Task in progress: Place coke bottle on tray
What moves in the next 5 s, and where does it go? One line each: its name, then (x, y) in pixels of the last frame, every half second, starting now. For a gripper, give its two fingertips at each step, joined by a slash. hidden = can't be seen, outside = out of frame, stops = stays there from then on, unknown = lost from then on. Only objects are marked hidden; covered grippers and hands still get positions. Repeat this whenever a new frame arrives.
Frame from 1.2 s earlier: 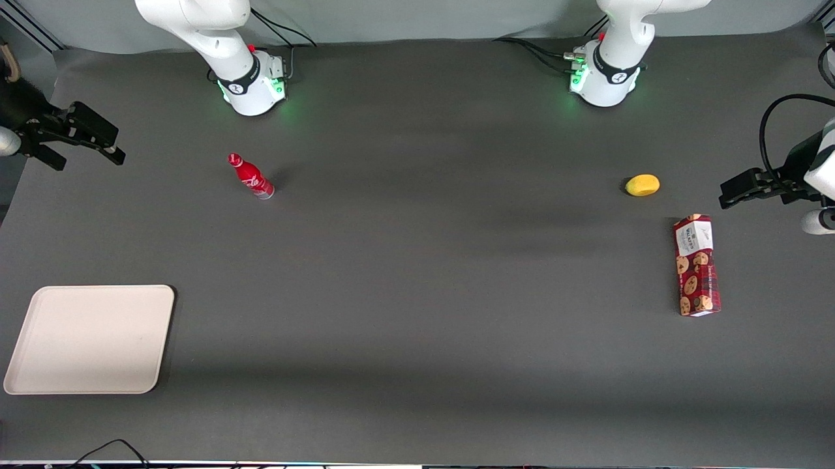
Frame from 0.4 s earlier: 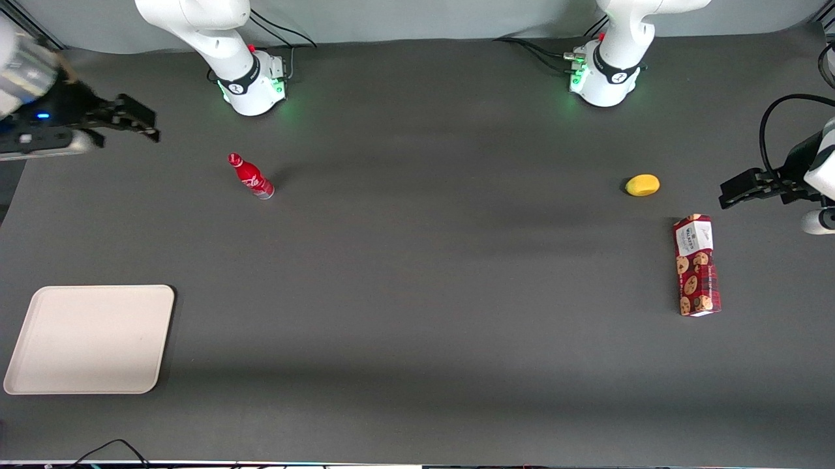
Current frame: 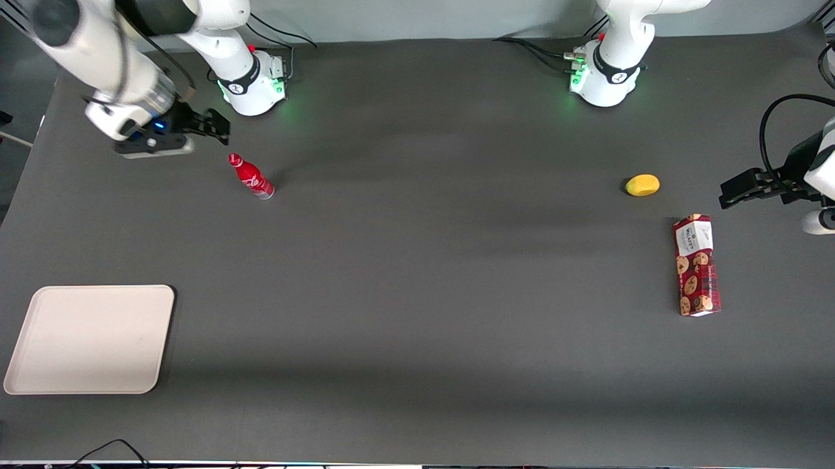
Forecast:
red coke bottle: (252, 177) (252, 177) (252, 177) (252, 177) (252, 177) (252, 177) (246, 180) (171, 188) (54, 238) (16, 297) (19, 313)
gripper: (185, 146)/(226, 143) (213, 170)/(248, 169) (223, 172)/(246, 171) (235, 171)/(244, 171) (224, 170)/(255, 169) (230, 167)/(249, 166) (233, 167)/(244, 166) (148, 172)/(163, 168) (7, 224)/(24, 215) outside outside

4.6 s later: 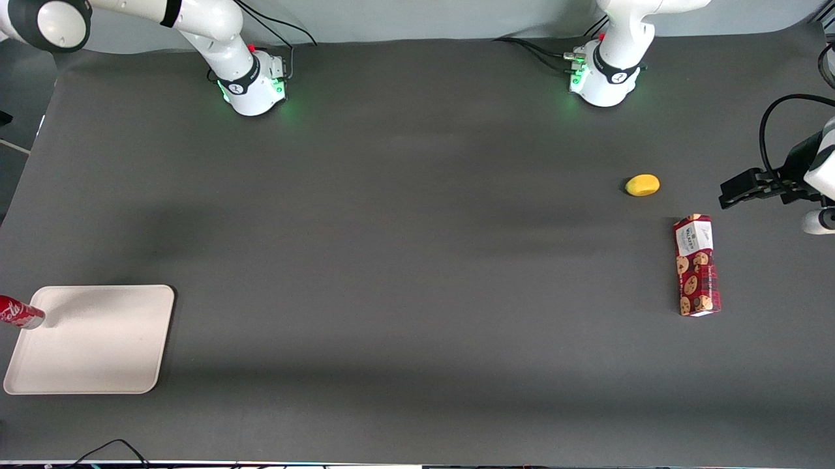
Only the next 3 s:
gripper: outside outside outside/(1, 303) outside/(5, 294) outside/(6, 254) (77, 178)/(133, 161) (122, 129)/(172, 121)

